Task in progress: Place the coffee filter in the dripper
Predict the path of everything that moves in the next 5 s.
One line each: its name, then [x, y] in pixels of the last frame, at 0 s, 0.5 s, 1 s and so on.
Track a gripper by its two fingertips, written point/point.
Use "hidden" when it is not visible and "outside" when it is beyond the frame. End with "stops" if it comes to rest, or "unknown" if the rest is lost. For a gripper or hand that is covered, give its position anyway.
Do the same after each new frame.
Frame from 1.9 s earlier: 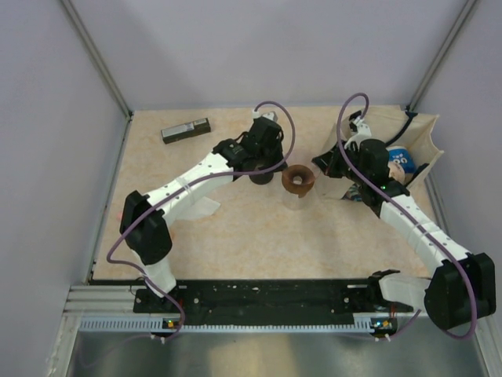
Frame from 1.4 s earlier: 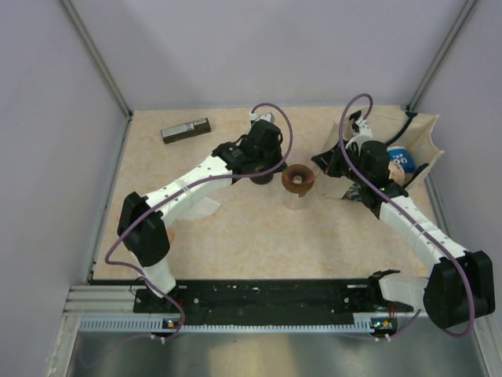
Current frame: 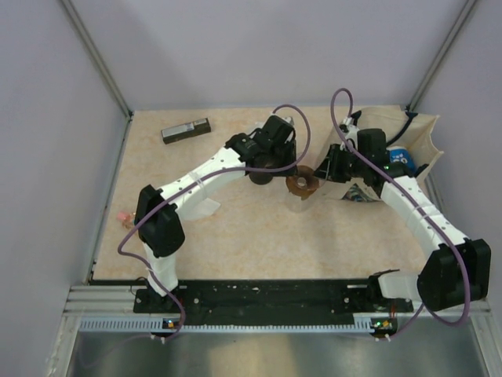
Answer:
white paper coffee filter: [198, 207] [198, 207] [198, 207] [198, 207] [198, 207] [199, 207] [207, 210] [220, 232] [231, 251] stops
robot's left gripper: [290, 174]/[297, 174] [288, 172]/[296, 172] [276, 167]/[303, 168] [227, 166]/[256, 165] [174, 204]/[198, 189] [178, 211]/[199, 197] [194, 215]/[214, 201] [220, 245]/[240, 230] [217, 256]/[236, 239] [220, 257]/[236, 238] [221, 256]/[238, 238]
robot's right gripper: [313, 174]/[317, 175] [310, 170]/[318, 171] [305, 157]/[327, 160] [328, 146]/[353, 142] [260, 192]/[282, 174] [272, 201]/[294, 184] [272, 203]/[294, 187] [251, 232]/[272, 213] [249, 250]/[273, 240] [245, 250]/[268, 242] [236, 254]/[256, 247]

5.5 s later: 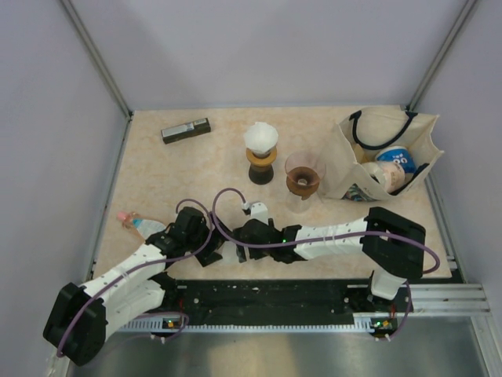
robot's left gripper: [222, 256]/[238, 238] [221, 256]/[238, 238] [221, 256]/[238, 238] [221, 256]/[238, 238] [221, 256]/[238, 238] [226, 258]/[243, 241] [213, 238]/[233, 223] [218, 249]/[238, 233] [223, 248]/[241, 231] [225, 249]/[242, 231] [225, 251]/[242, 233]
robot's right gripper: [238, 252]/[258, 245] [242, 244]/[264, 237] [237, 249]/[256, 241] [237, 247]/[253, 241] [240, 246]/[253, 242] [244, 245]/[258, 244] [246, 246]/[261, 246] [239, 244]/[253, 244] [237, 241]/[251, 242] [239, 238]/[252, 240] [246, 239]/[253, 241]

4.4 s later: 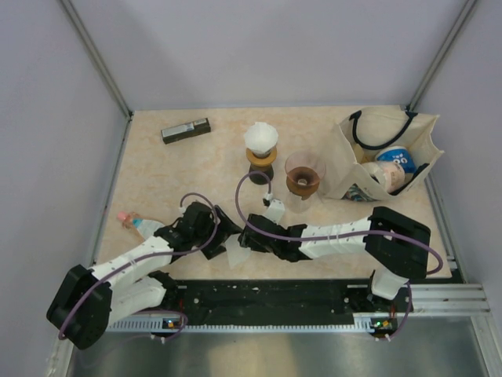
white paper coffee filter: [238, 250] [238, 249] [238, 249] [242, 240] hidden hidden hidden hidden hidden [268, 235] [251, 220]
robot's left gripper: [225, 249]/[242, 231] [225, 251]/[242, 233] [226, 252]/[242, 234] [223, 254]/[241, 237] [205, 235]/[224, 220] [233, 238]/[252, 231] [240, 240]/[257, 238] [241, 248]/[258, 248] [252, 246]/[265, 248] [257, 239]/[257, 240] [253, 230]/[253, 230]
robot's right gripper: [239, 237]/[252, 240] [246, 240]/[254, 242] [245, 235]/[247, 236] [246, 236]/[246, 236] [258, 234]/[258, 234] [261, 245]/[260, 245] [261, 247]/[261, 247] [261, 247]/[261, 246] [260, 249]/[260, 248] [264, 250]/[263, 250] [271, 251]/[271, 251]

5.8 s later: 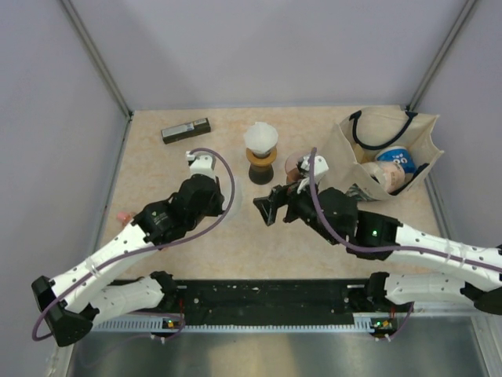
white paper coffee filter: [226, 197] [233, 197] [239, 198] [243, 199] [244, 198] [246, 196] [255, 194] [284, 180] [311, 164] [304, 165] [303, 166]
robot's left gripper: [222, 197]/[222, 197] [233, 186]/[233, 186] [233, 185]/[233, 185] [235, 185]/[235, 185] [231, 182]/[231, 182] [229, 181]/[229, 181] [232, 186]/[236, 187] [227, 183]/[253, 192] [220, 183]/[248, 189] [211, 184]/[240, 185] [212, 184]/[239, 184]
robot's right gripper: [255, 199]/[282, 187] [243, 189]/[270, 187] [244, 185]/[267, 187] [245, 187]/[264, 190] [250, 186]/[260, 189] [254, 190]/[258, 191] [260, 192]/[260, 192] [296, 165]/[296, 165] [316, 162]/[316, 162] [309, 163]/[311, 163] [309, 159]/[317, 158]

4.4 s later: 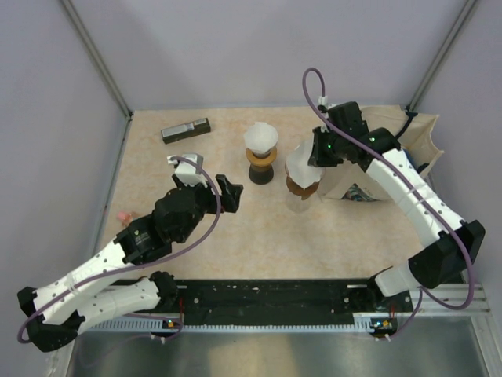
robot's right gripper: [310, 162]/[311, 162] [309, 163]/[314, 162] [316, 148]/[325, 147] [300, 160]/[303, 159] [302, 173]/[302, 172] [302, 177]/[302, 177] [302, 179]/[302, 179] [302, 182]/[302, 181] [300, 182]/[300, 182] [300, 179]/[300, 179] [298, 174]/[299, 174]

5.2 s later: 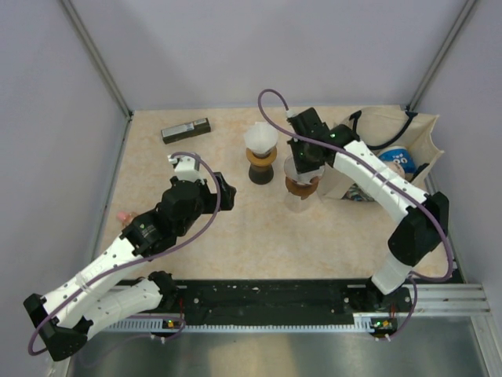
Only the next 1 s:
robot's left gripper: [206, 191]/[233, 188] [204, 192]/[231, 189] [186, 204]/[213, 197]
robot's right gripper: [299, 170]/[300, 170] [311, 147]/[344, 143] [355, 170]/[389, 173]

